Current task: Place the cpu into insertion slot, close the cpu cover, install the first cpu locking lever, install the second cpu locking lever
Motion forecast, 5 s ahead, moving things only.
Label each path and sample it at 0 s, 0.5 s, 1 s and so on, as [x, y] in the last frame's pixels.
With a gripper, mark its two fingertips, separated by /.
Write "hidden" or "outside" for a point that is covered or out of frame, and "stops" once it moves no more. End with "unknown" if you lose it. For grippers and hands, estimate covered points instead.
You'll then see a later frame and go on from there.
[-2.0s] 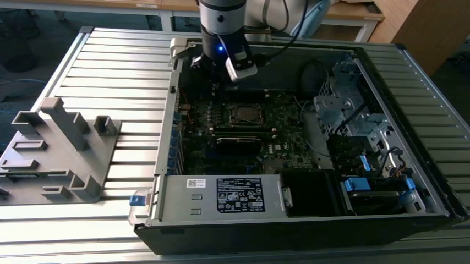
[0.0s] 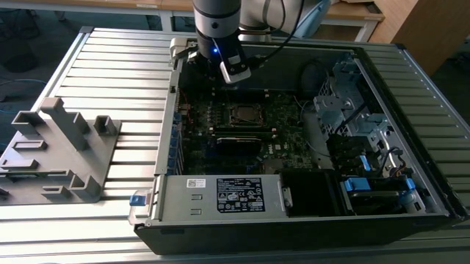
metal CPU locking lever: [224, 93] [224, 93] [225, 93] [227, 92] [228, 92] [229, 92] [230, 92] [231, 92] [233, 92] [240, 96] [242, 98]
gripper: [219, 87]/[218, 87] [219, 85]/[218, 85] [220, 85]/[220, 85] [222, 86]/[222, 86] [224, 86]/[224, 86] [226, 86]/[226, 86] [226, 86]/[226, 86] [226, 86]/[226, 86] stops

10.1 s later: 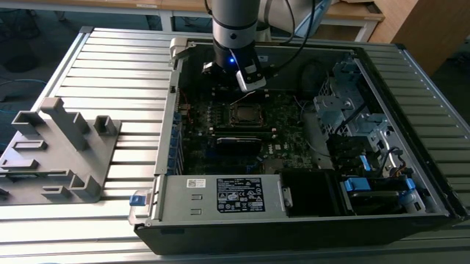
gripper: [231, 96]/[230, 96] [233, 97]/[232, 96] [234, 96]/[234, 96] [235, 96]/[235, 96] [237, 96]/[237, 96] [240, 96]/[239, 96] [240, 96]/[240, 96] [241, 96]/[241, 96] stops

